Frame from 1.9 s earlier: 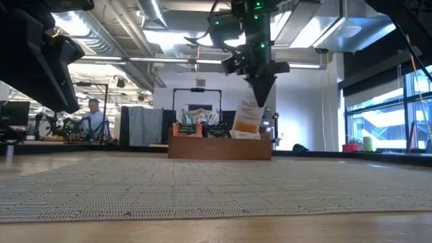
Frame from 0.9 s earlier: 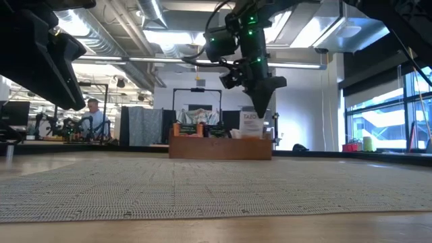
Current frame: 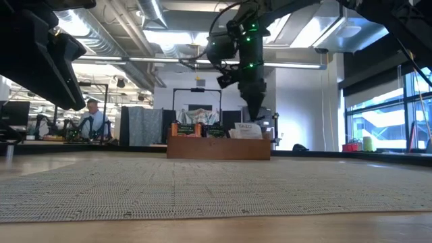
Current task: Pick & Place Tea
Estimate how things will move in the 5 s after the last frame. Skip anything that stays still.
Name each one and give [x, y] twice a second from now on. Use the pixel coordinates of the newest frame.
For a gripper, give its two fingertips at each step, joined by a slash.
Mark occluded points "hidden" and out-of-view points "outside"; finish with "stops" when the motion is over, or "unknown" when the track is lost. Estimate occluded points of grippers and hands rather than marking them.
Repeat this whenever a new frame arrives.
robot's left gripper: [82, 108]/[72, 108] [70, 106]/[58, 106] [73, 101]/[61, 100] [81, 97]/[71, 97] [80, 98]/[71, 97] [93, 97]/[87, 96] [118, 150]/[116, 153] [110, 164]/[110, 167] [106, 164]/[107, 167] [119, 118]/[120, 117] [143, 39]/[142, 36]
robot's right gripper: [254, 121]/[254, 119] [244, 125]/[243, 124] [252, 146]/[250, 144] [245, 143]/[244, 141] [253, 155]/[252, 153] [246, 124]/[246, 123] [308, 139]/[304, 140] [345, 175]/[338, 174] [354, 176]/[345, 175] [331, 131]/[324, 134] [334, 97]/[326, 102]

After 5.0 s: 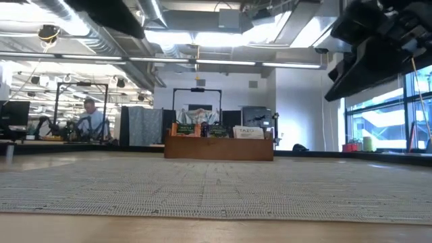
robot's left gripper: [143, 39]/[142, 36] [131, 38]/[127, 31] [106, 57]/[100, 50] [107, 64]/[102, 57] [113, 70]/[111, 66] stops
robot's right gripper: [334, 97]/[326, 102] [345, 59]/[336, 68] [345, 62]/[337, 70] [343, 64]/[335, 71] [330, 70]/[326, 75] [335, 67]/[331, 72] stops

